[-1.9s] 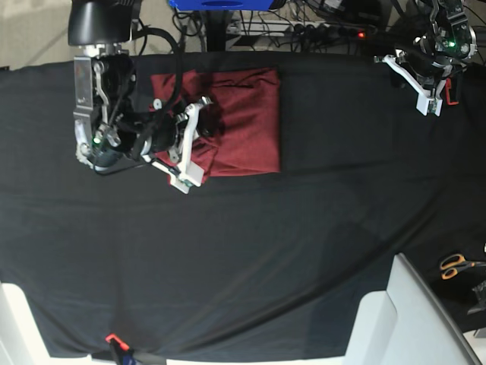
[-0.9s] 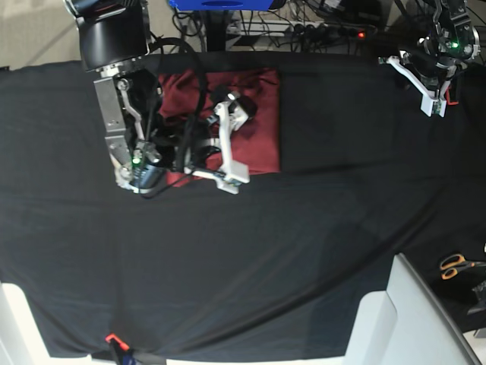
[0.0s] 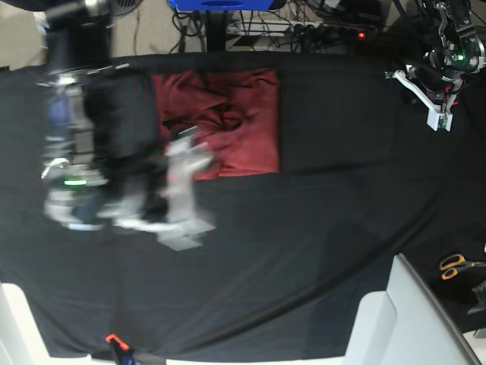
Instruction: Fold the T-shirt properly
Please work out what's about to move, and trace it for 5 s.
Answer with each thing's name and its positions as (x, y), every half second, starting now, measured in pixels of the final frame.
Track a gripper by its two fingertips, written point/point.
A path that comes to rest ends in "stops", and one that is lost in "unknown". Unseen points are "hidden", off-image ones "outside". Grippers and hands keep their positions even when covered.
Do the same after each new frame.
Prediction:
robot's right gripper: (222, 165)/(196, 200) (152, 146)/(151, 146) (192, 117)/(192, 118) (233, 103)/(232, 103) (154, 147)/(154, 147) (173, 154)/(172, 154) (204, 150)/(203, 151) (233, 160)/(232, 160) (231, 192)/(230, 192) (170, 168)/(169, 168) (228, 158)/(227, 158)

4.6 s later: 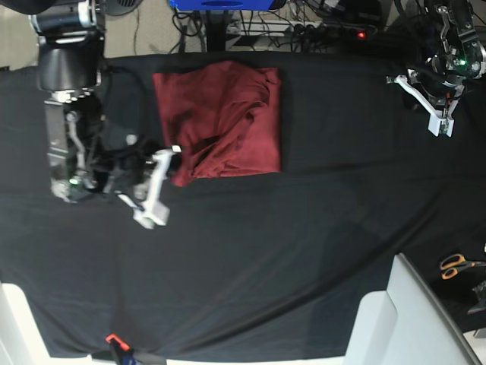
robot's left gripper: (409, 106)/(409, 106) (409, 105)/(409, 105) (410, 105)/(410, 105) (391, 109)/(391, 109) (390, 99)/(390, 99) (430, 84)/(430, 84) (426, 85)/(426, 85) stops
robot's right gripper: (181, 167)/(180, 167) (246, 154)/(246, 154) (230, 171)/(229, 171) (232, 142)/(212, 156) (271, 117)/(246, 135) (269, 129)/(242, 143) (251, 139)/(224, 151) (250, 133)/(231, 141) (246, 127)/(243, 128) (270, 110)/(267, 111) (270, 122)/(268, 124)

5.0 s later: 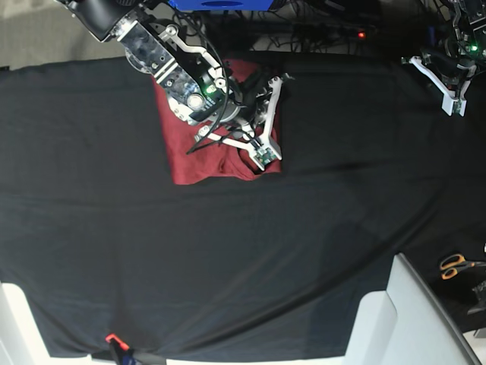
robot's left gripper: (424, 83)/(424, 83) (424, 83)/(424, 83) (424, 83)/(424, 83) (424, 83)/(424, 83) (424, 83)/(424, 83) (424, 89)/(424, 89) (424, 88)/(423, 88) (424, 88)/(424, 88) (407, 88)/(406, 88) (365, 105)/(365, 105) (365, 119)/(365, 119)
robot's right gripper: (270, 122)/(268, 124) (294, 119)/(270, 134) (261, 188)/(239, 199) (242, 175)/(241, 175) (275, 169)/(275, 169) (226, 222)/(226, 222) (191, 155)/(190, 155) (179, 133)/(179, 133) (188, 156)/(187, 156) (134, 162)/(133, 162) (89, 168)/(88, 168)

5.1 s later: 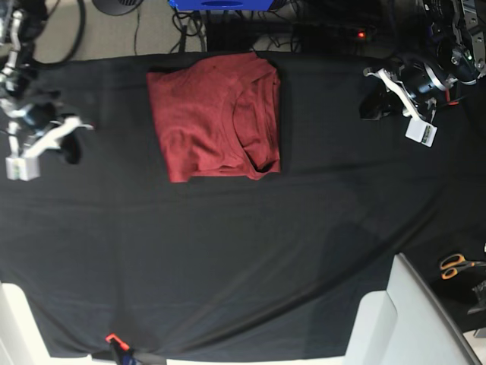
red T-shirt: (217, 117) (217, 117) (217, 117) (217, 117) (217, 117) (216, 117) (216, 116) (226, 120) (231, 125) (228, 132) (220, 138)
robot's left gripper: (365, 117)/(365, 117) (370, 123)/(334, 110) (345, 115)/(311, 111) (293, 128)/(261, 122) (283, 133)/(253, 130) (263, 131)/(241, 129) (250, 126)/(244, 124) (267, 133)/(261, 128) (257, 150)/(253, 143) (248, 169)/(245, 161) (233, 176)/(232, 168)
robot's right gripper: (76, 167)/(75, 167) (69, 134)/(69, 133) (70, 124)/(69, 124) (69, 125)/(69, 124) (69, 124)/(69, 124) (68, 124)/(67, 124) (68, 126)/(67, 126) (70, 124)/(70, 124) (70, 127)/(70, 127) (69, 132)/(69, 132) (67, 135)/(66, 135)

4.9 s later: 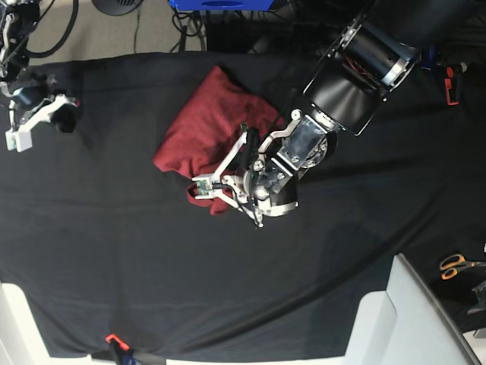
red T-shirt: (222, 138) (213, 138) (193, 124) (193, 122) (193, 120) (194, 120) (197, 121) (201, 126) (202, 127) (203, 129) (203, 134)
robot's left gripper: (237, 176)/(235, 168) (214, 168)/(215, 159) (190, 158)/(192, 150) (188, 156)/(191, 148) (190, 159)/(193, 151) (190, 160)/(193, 151) (191, 164)/(194, 156) (188, 164)/(191, 156) (188, 164)/(191, 155) (187, 175)/(193, 155) (189, 193)/(198, 166)
robot's right gripper: (69, 134)/(68, 134) (65, 139)/(65, 139) (62, 141)/(61, 141) (57, 142)/(57, 142) (88, 135)/(88, 135) (130, 117)/(129, 117) (135, 108)/(134, 108) (154, 98)/(153, 98) stops

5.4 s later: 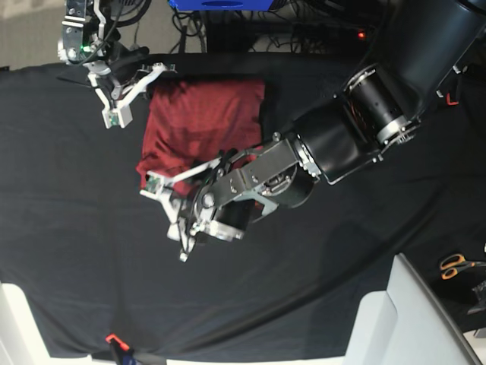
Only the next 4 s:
robot's left gripper: (183, 216)/(192, 189) (200, 244)/(203, 214) (304, 233)/(304, 233) (247, 156)/(247, 156) (223, 93)/(223, 93) (230, 112)/(230, 112) (316, 25)/(316, 25) outside outside
robot's right gripper: (154, 98)/(153, 98) (154, 101)/(153, 101) (131, 104)/(130, 104) (103, 118)/(103, 118) (101, 110)/(100, 110) (98, 111)/(97, 111) (60, 48)/(59, 48) outside outside

